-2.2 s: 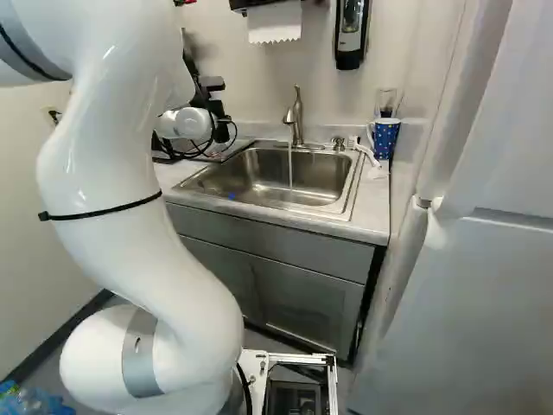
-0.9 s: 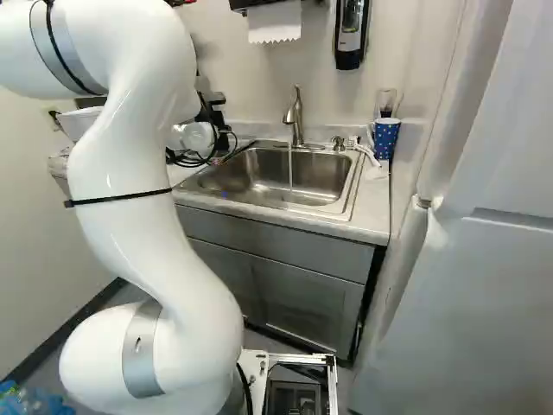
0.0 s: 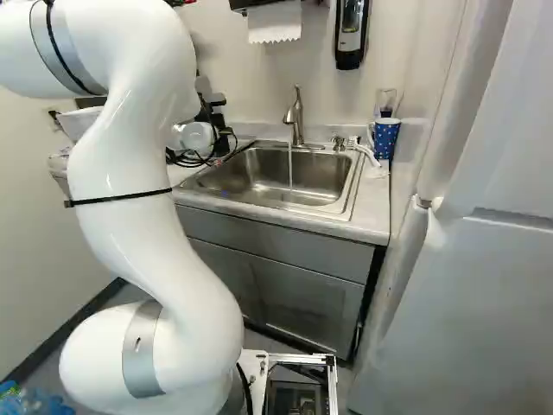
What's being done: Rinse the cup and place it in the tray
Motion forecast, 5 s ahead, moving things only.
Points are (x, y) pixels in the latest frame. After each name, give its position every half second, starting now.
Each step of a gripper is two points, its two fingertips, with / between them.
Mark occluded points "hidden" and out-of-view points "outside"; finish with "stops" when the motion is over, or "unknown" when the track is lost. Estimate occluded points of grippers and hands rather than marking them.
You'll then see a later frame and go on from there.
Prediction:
black robot gripper: (205, 131)/(231, 131) (201, 126)/(233, 126) (198, 121)/(235, 121) (196, 115)/(235, 115) (195, 106)/(234, 106) (199, 98)/(238, 97) (207, 89)/(246, 88) (217, 83)/(255, 82) (228, 77)/(266, 76) (239, 76)/(278, 76) (251, 78)/(289, 78)

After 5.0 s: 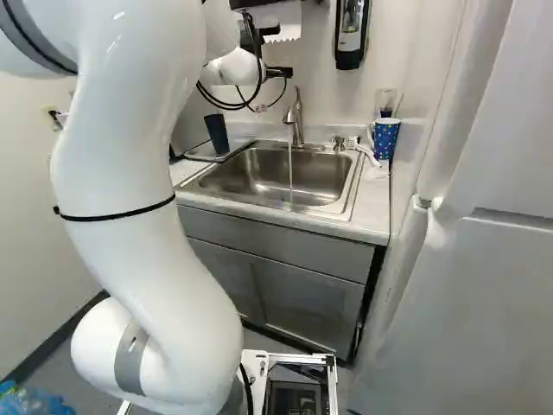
black robot gripper: (251, 78)/(289, 78) (258, 80)/(297, 80) (258, 81)/(297, 82) (258, 85)/(297, 86) (258, 90)/(297, 92) (257, 93)/(296, 95) (259, 92)/(299, 94) (262, 95)/(303, 95) (260, 108)/(303, 111) (254, 121)/(301, 127) (243, 132)/(299, 142)

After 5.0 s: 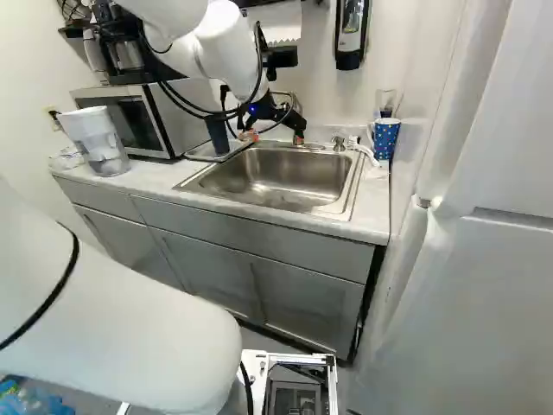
dark plastic cup: (218, 135) (218, 135) (218, 135) (221, 133) (227, 132) (239, 128) (253, 124) (266, 121) (274, 119) (280, 118) (280, 118)
metal faucet handle: (296, 100) (296, 100) (296, 100) (299, 100) (305, 99) (314, 97) (325, 94) (335, 93) (341, 92) (346, 91) (346, 91)

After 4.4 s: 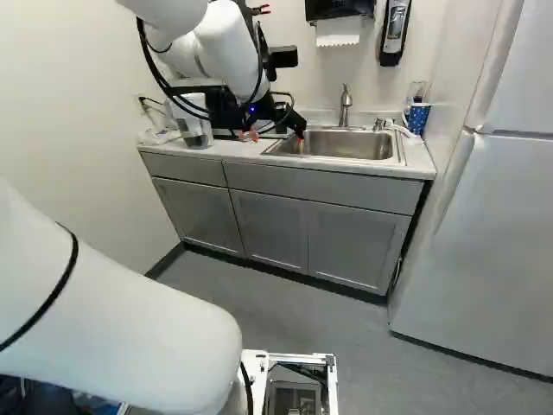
black robot gripper: (243, 132)/(299, 142) (244, 135)/(299, 144) (245, 137)/(298, 146) (245, 140)/(298, 148) (250, 151)/(296, 156) (248, 161)/(291, 164) (245, 174)/(287, 176) (242, 182)/(283, 185) (239, 190)/(280, 192) (237, 195)/(277, 198) (236, 196)/(277, 199)

